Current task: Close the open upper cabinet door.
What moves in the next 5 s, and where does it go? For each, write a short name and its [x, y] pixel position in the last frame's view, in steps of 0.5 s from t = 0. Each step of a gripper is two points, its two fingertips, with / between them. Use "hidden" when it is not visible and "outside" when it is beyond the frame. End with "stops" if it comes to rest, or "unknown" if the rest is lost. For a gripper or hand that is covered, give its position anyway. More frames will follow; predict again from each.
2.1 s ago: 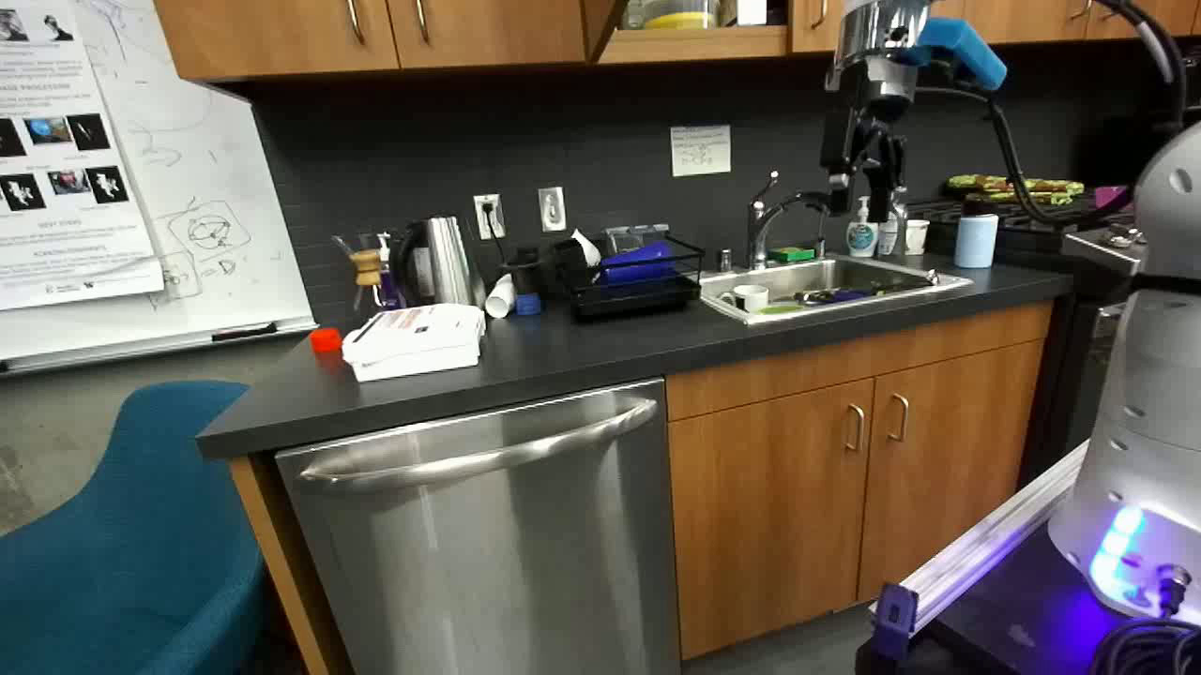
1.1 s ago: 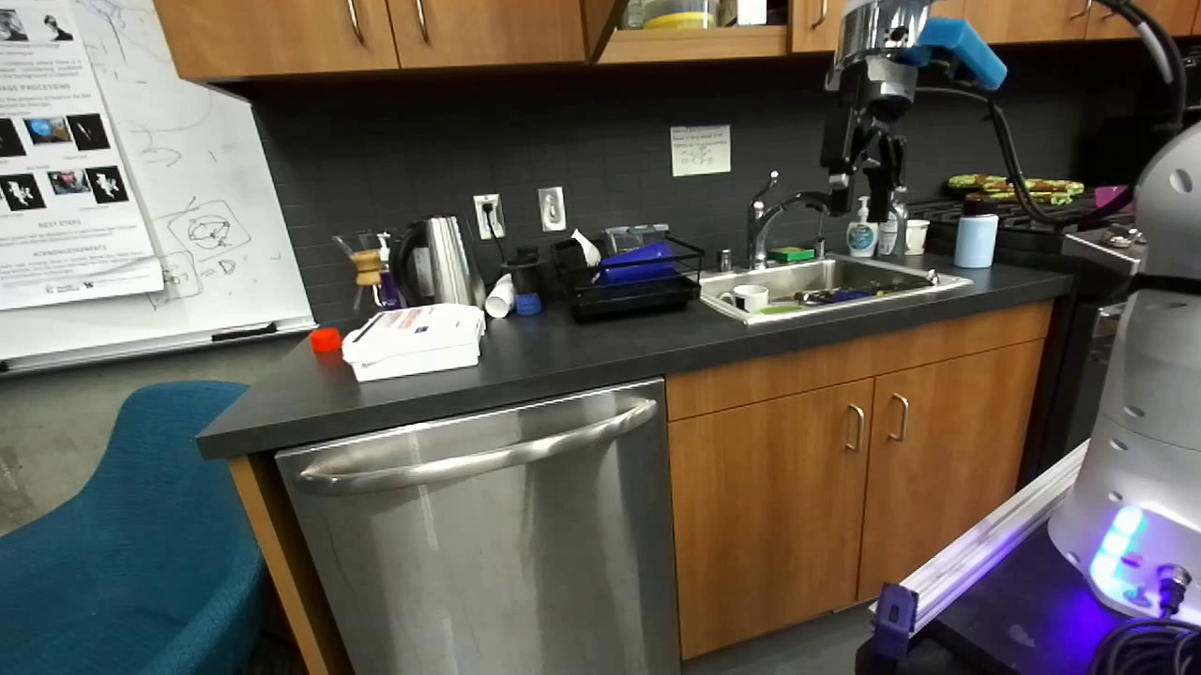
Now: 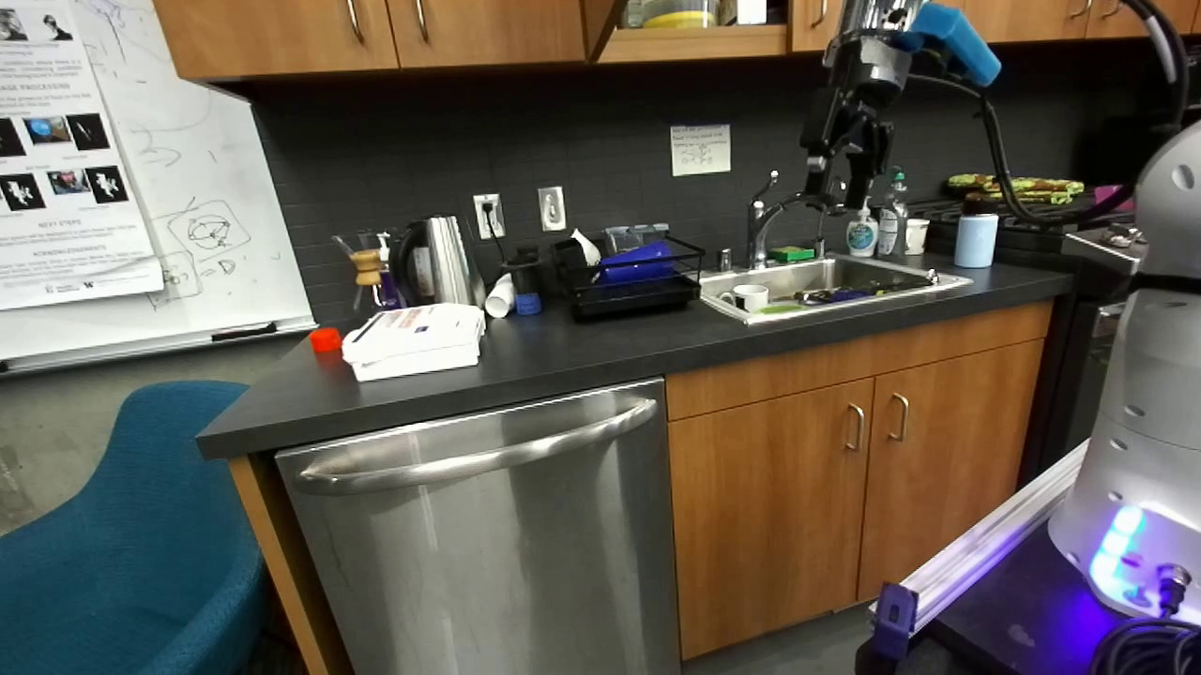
gripper: [851, 214]/[815, 202] [800, 166]/[763, 154] [734, 112]/[690, 99] [695, 83]/[645, 70] [676, 39]/[624, 15] outside outside outside outside outside outside

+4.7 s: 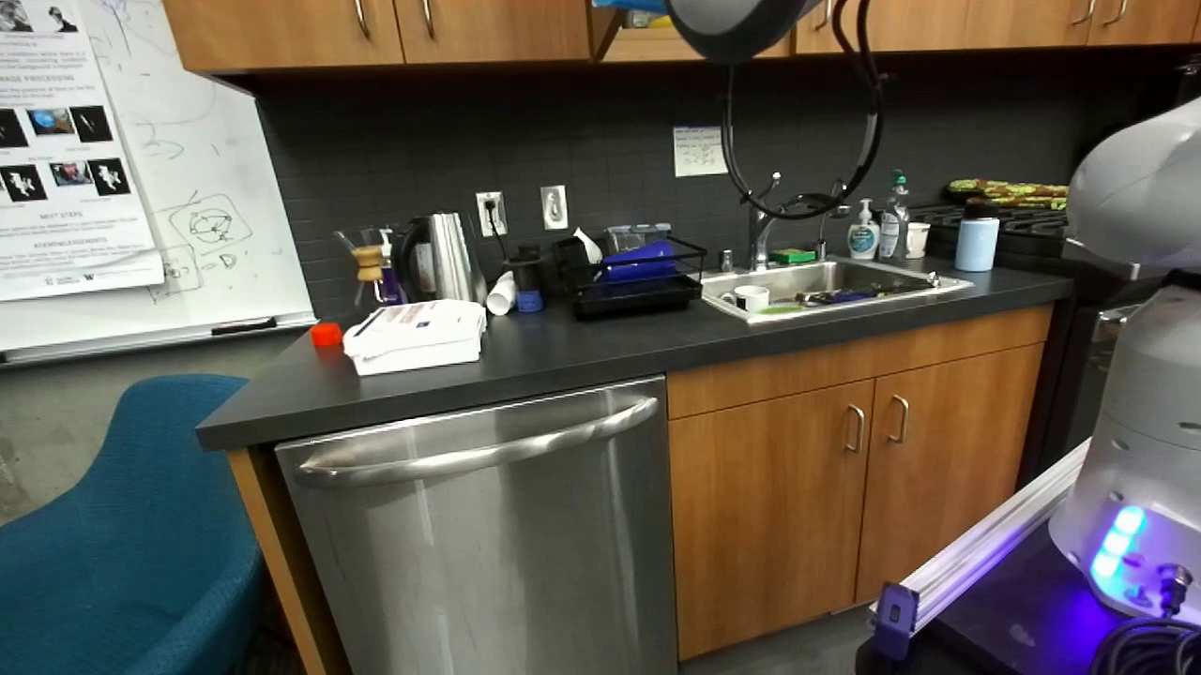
wooden cabinet door: [604, 26] [608, 24] [621, 24] [635, 23] [649, 22] [673, 22] [691, 22] stops
gripper: outside outside outside outside outside outside outside outside outside [845, 2]/outside [841, 19]/[794, 11]

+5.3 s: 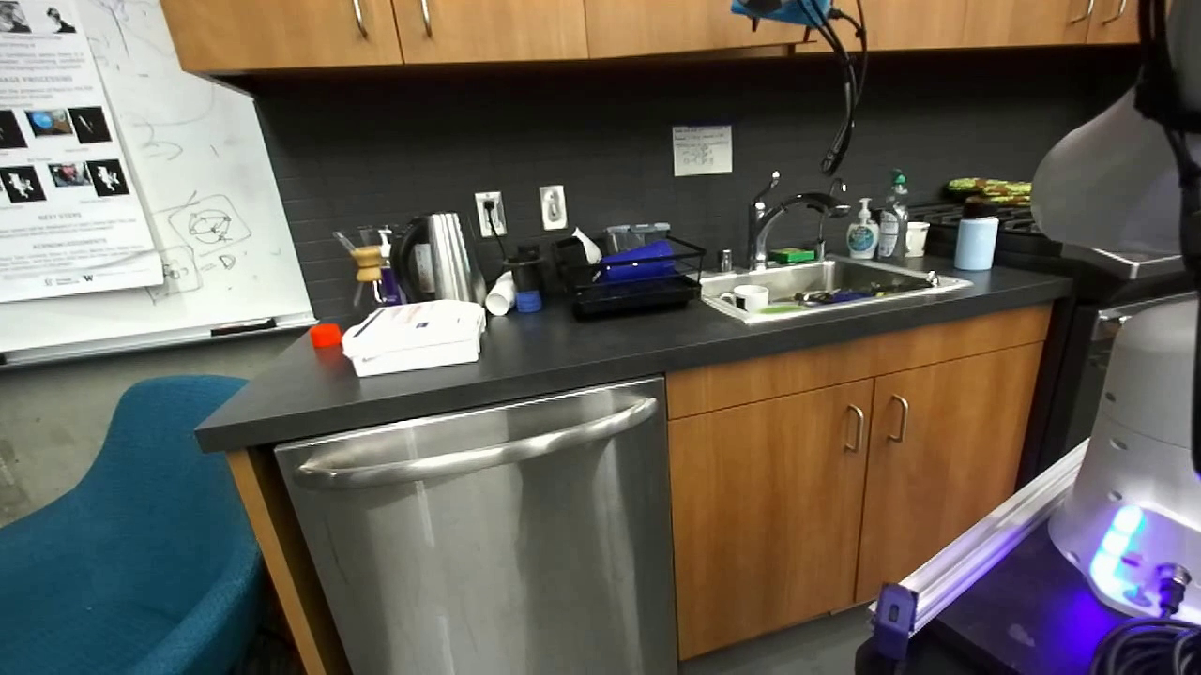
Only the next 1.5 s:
gripper: [804, 38]/[757, 30] [752, 38]/[704, 26] [751, 97]/[703, 82] [879, 146]/[829, 135]

